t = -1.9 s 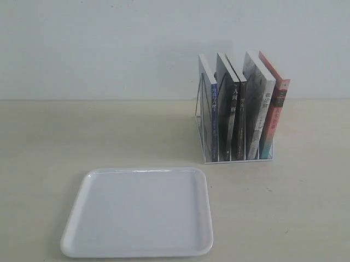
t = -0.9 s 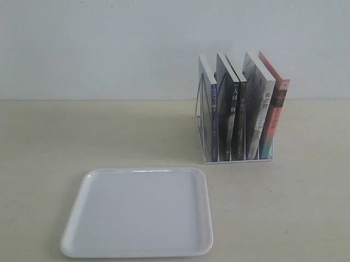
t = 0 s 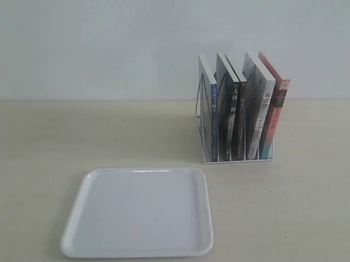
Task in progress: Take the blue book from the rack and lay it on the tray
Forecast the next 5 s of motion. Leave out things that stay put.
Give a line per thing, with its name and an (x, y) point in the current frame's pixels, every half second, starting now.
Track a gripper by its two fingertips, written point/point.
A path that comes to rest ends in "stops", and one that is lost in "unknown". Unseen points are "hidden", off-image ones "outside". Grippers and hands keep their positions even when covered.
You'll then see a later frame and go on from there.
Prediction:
robot's right gripper: outside outside outside (279, 34)/(279, 34) (262, 38)/(262, 38) (241, 56)/(256, 54) (238, 60)/(252, 58) (219, 63)/(232, 60) (229, 63)/(241, 58) (255, 59)/(268, 53) (256, 74)/(269, 69)

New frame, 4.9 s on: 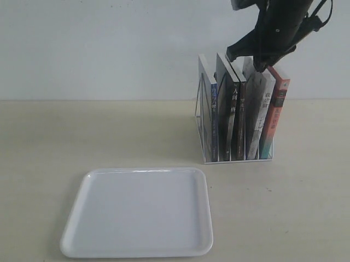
grey and white book: (255, 105) (255, 105) (253, 104) (253, 104) (262, 70) (264, 71) (262, 71) (253, 97) (255, 104) (257, 108) (257, 109)
robot's right gripper: (258, 67)/(271, 62) (255, 76)/(267, 71) (252, 81)/(264, 77) (253, 82)/(263, 79) (265, 34)/(276, 31) (266, 34)/(277, 31) (264, 34)/(275, 31) (251, 66)/(261, 63) (244, 63)/(268, 57) (235, 44)/(252, 42) (230, 68)/(249, 65)

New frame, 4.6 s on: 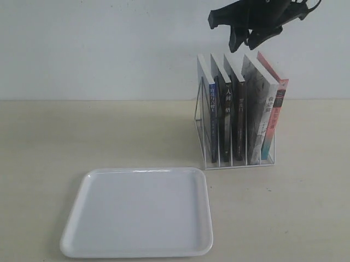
dark brown book: (235, 107) (235, 107) (236, 100) (238, 93) (237, 89) (237, 86) (236, 83) (237, 95) (237, 106) stops
robot's right gripper: (232, 47)/(251, 45) (230, 74)/(249, 71) (241, 83)/(247, 82) (241, 78)/(247, 77) (243, 42)/(249, 41) (243, 42)/(249, 41) (240, 52)/(246, 51) (239, 73)/(245, 72) (231, 54)/(253, 52) (214, 52)/(233, 50) (195, 67)/(213, 64)

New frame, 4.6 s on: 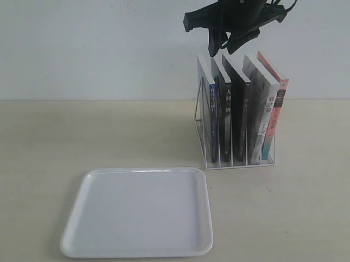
blue book: (207, 108) (207, 108) (207, 108) (208, 108) (209, 105) (211, 100) (214, 83) (215, 73) (193, 69) (156, 75) (70, 54)
grey and white book: (257, 109) (257, 109) (257, 109) (257, 109) (257, 109) (257, 109) (257, 108) (258, 108) (258, 108) (258, 108) (262, 44)
dark brown book: (237, 108) (237, 108) (237, 108) (237, 108) (237, 108) (237, 108) (238, 108) (238, 108) (238, 108) (238, 108) (243, 43)
white tray: (140, 212) (140, 212) (140, 212) (140, 212) (140, 212) (140, 212) (140, 212) (140, 212) (140, 212) (140, 212) (142, 138)
white wire rack: (235, 126) (235, 126) (235, 126) (235, 126) (235, 126) (235, 126) (236, 126) (236, 126) (236, 126) (236, 126) (240, 56)
robot's right gripper: (211, 53)/(230, 50) (195, 72)/(213, 69) (202, 79)/(220, 75) (201, 89)/(218, 85) (207, 90)/(213, 89) (214, 70)/(220, 69) (220, 44)/(226, 43) (221, 41)/(227, 40) outside (154, 76)/(163, 73) (9, 101)/(21, 91)

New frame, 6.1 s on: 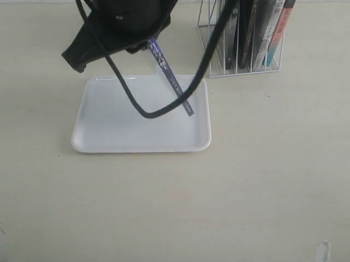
blue book: (167, 73) (196, 83) (190, 88) (184, 92) (163, 114) (157, 120) stops
white tray: (143, 114) (143, 114) (143, 114) (160, 119) (163, 120) stops
robot's right gripper: (144, 140)/(151, 134) (176, 150)/(182, 146) (174, 155)/(181, 151) (150, 191)/(178, 175) (90, 170)/(125, 160) (106, 152)/(106, 151) (94, 143)/(94, 143) (54, 52)/(54, 52) (319, 82)/(319, 82) outside outside

